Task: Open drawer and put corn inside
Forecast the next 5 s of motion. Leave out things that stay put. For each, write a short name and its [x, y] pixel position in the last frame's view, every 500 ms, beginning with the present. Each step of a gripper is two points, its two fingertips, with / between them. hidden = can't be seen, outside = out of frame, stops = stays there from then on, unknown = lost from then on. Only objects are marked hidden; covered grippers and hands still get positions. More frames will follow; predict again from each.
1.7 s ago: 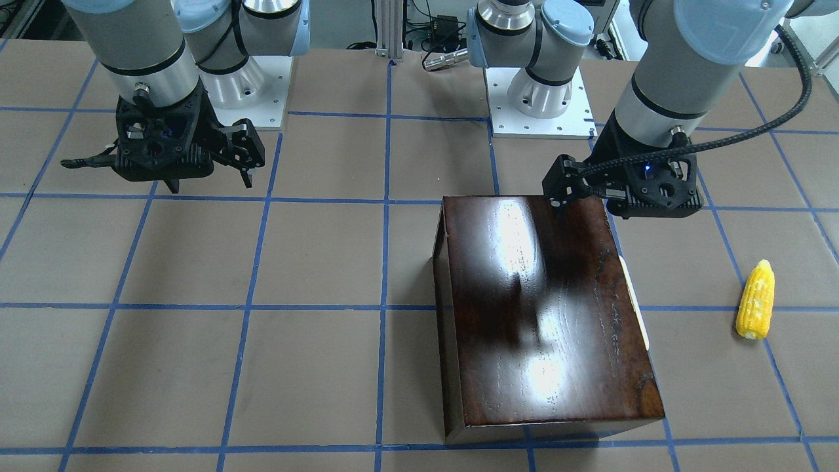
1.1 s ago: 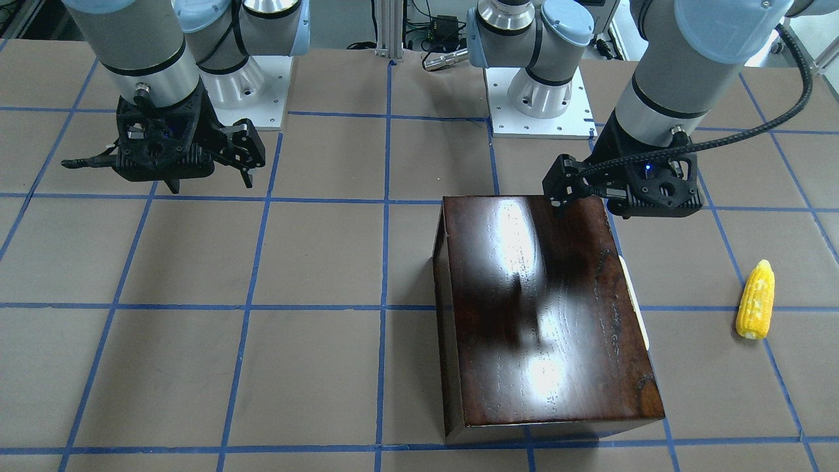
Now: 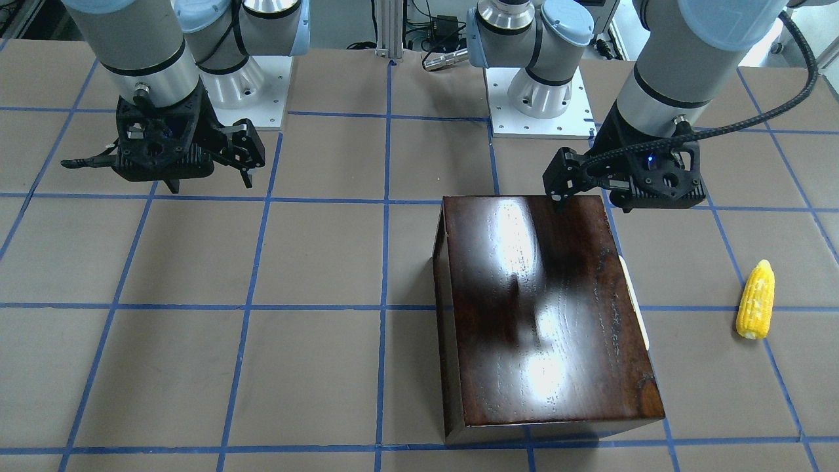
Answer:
robot's left gripper: [618, 209]/[556, 208] [620, 209]/[557, 208] [619, 215]/[557, 215] [673, 222]/[612, 224] [733, 237]/[676, 237] [749, 265]/[699, 260] [732, 294]/[686, 285] [706, 312]/[665, 301] [681, 326]/[642, 312] [674, 328]/[634, 314] [667, 328]/[629, 314]

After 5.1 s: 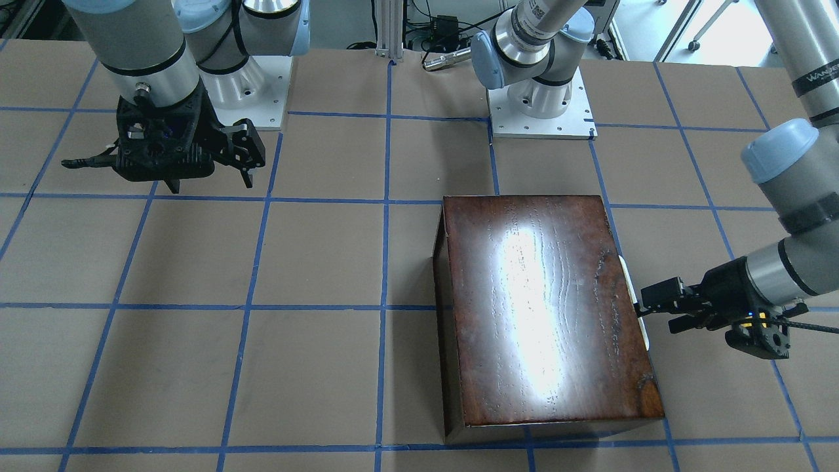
wooden drawer with white handle: [553, 311] [554, 311] [556, 311] [558, 311] [562, 311] [570, 311] [578, 311] [589, 311] [603, 312] [616, 312] [626, 312]
robot's left gripper: [665, 328]/[628, 314] [662, 328]/[625, 315] [662, 331]/[625, 319] [668, 335]/[630, 322] [673, 337]/[635, 322] [680, 340]/[641, 325] [693, 338]/[652, 323] [702, 339]/[661, 323] [718, 340]/[676, 323] [737, 343]/[694, 326] [746, 341]/[704, 324]

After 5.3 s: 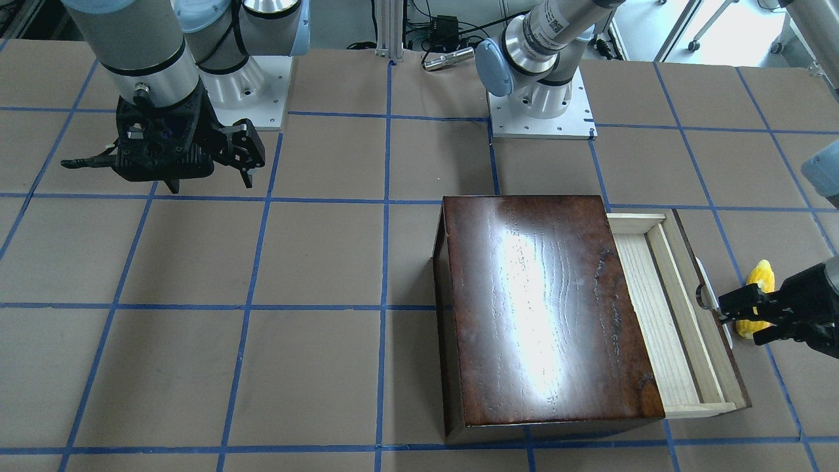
robot's left gripper: [751, 340]/[708, 324] [762, 342]/[717, 325] [784, 318]/[740, 301] [825, 299]/[777, 277] [820, 306]/[775, 277] [795, 310]/[757, 280] [780, 314]/[745, 284] [778, 313]/[742, 284] [774, 315]/[735, 287] [777, 312]/[738, 285] [773, 301]/[755, 289]

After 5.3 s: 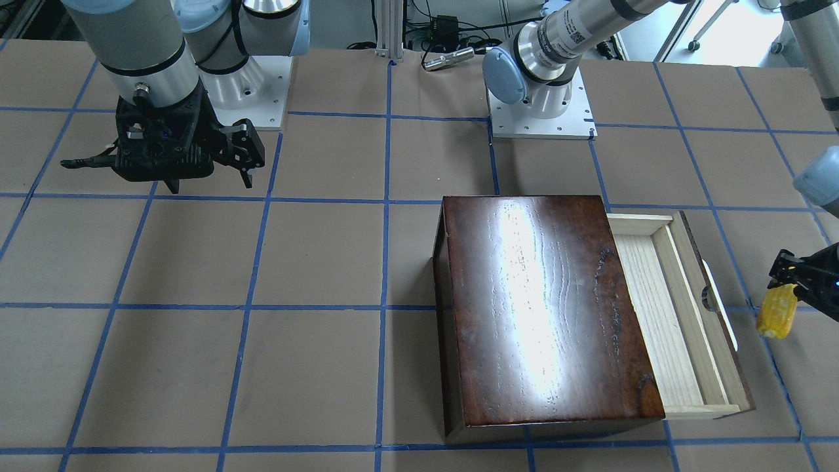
yellow corn cob: [780, 300] [813, 295] [811, 283] [785, 273] [747, 283] [710, 294] [678, 304] [674, 311] [669, 315] stops
robot's left gripper: [791, 299]/[772, 287] [833, 288]/[814, 279] [827, 269]/[811, 264] [775, 263]/[758, 259] [702, 270]/[687, 267] [677, 277]/[663, 275] [675, 295]/[661, 293] [670, 302]/[657, 301] [669, 305]/[647, 303] [688, 303]/[639, 298] [706, 289]/[651, 287]

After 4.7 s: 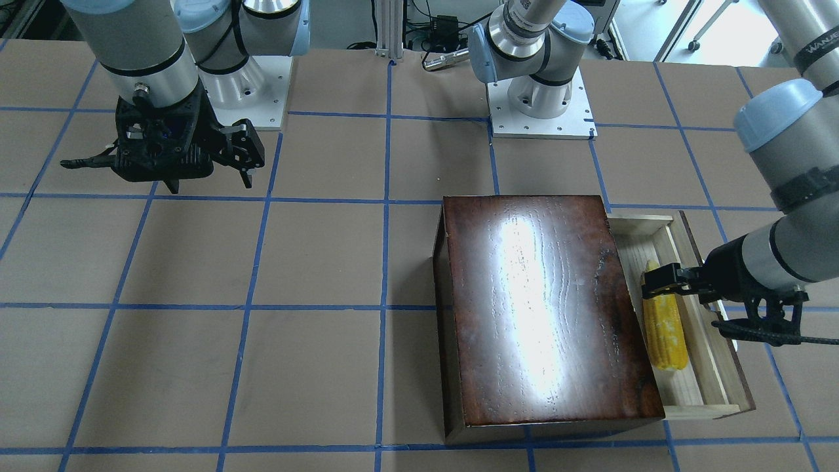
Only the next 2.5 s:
robot's left gripper: [695, 298]/[643, 293] [708, 278]/[651, 278] [677, 250]/[616, 252] [626, 238]/[563, 237] [593, 220]/[532, 216] [589, 200]/[529, 196]

